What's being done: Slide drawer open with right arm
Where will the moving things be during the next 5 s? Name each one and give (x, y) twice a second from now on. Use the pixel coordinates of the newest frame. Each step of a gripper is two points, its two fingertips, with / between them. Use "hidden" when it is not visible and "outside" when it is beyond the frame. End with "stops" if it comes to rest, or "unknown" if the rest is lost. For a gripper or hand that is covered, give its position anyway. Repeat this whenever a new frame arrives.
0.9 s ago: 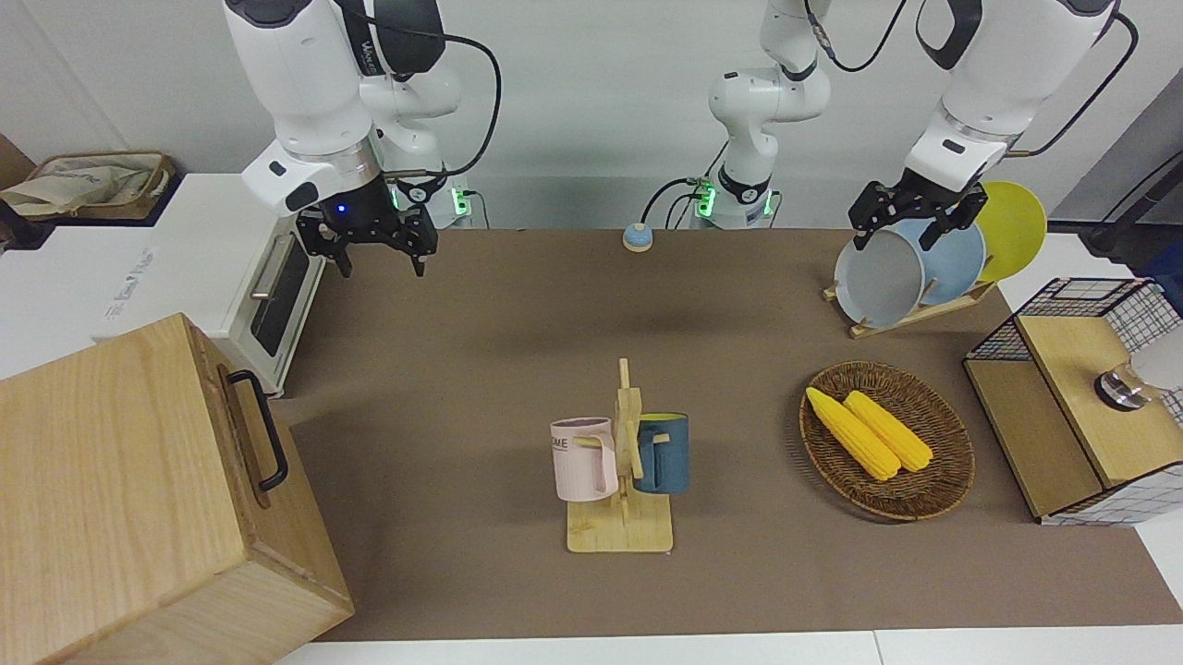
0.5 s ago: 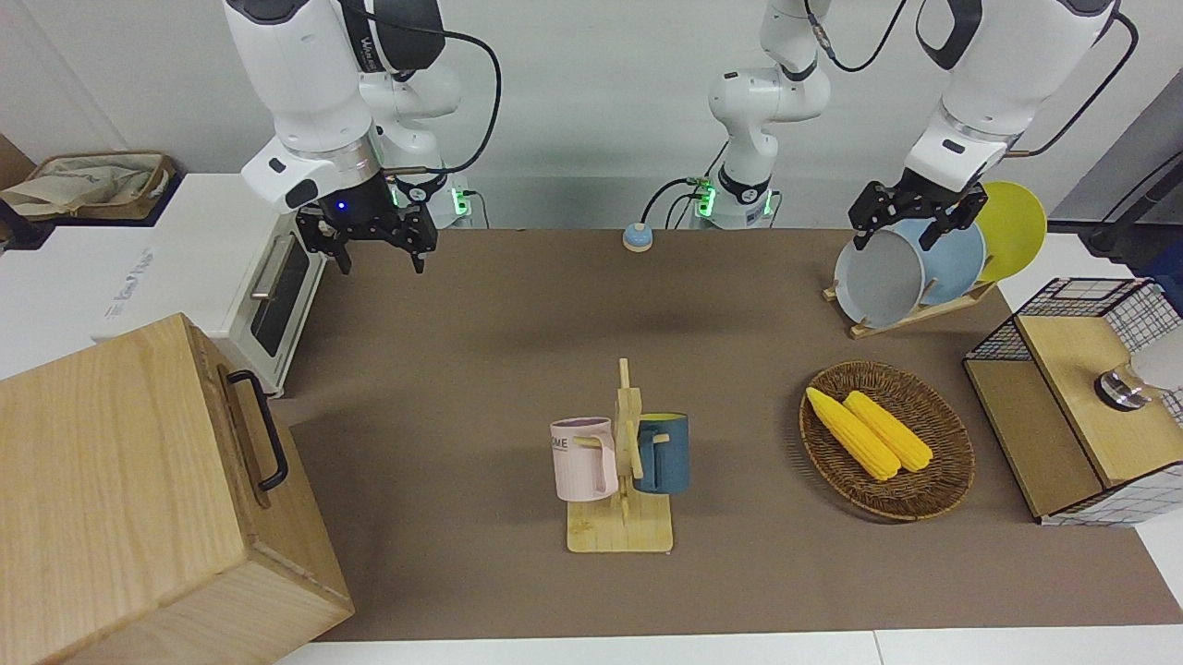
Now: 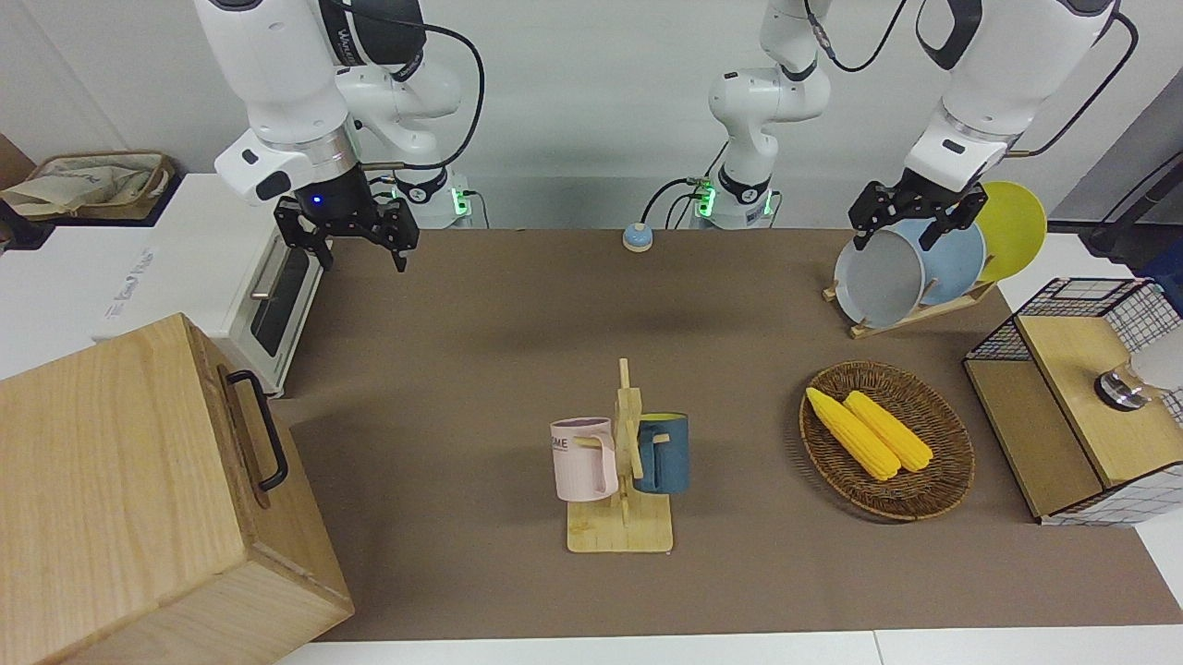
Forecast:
left gripper: (327, 268)/(401, 272) (324, 268)/(398, 272) (331, 270)/(405, 273) (329, 286)/(406, 297) (329, 321)/(401, 340) (322, 351)/(386, 369) (324, 377)/(370, 398) (291, 405)/(327, 431) (270, 415)/(304, 441) (256, 423)/(276, 439) (255, 429)/(263, 438)

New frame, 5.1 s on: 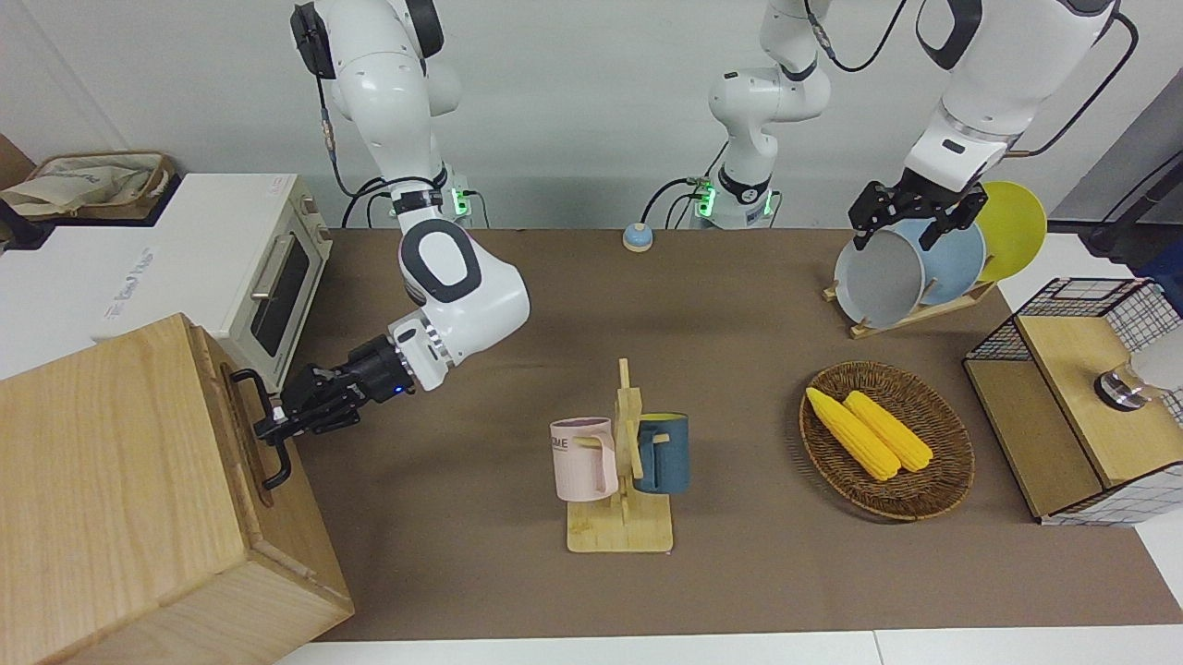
wooden drawer with black handle: (153, 499) (198, 480) (239, 460) (275, 443) (303, 429) (331, 416) (344, 410) stops
left gripper: (257, 429)/(264, 438) (302, 408)/(309, 417) (346, 388)/(353, 397) (385, 370)/(393, 380) (416, 356)/(423, 366) (446, 341)/(453, 352) (466, 327)/(476, 342) (480, 309)/(498, 334) (473, 291)/(505, 316) (447, 271)/(498, 289) (422, 252)/(491, 262)

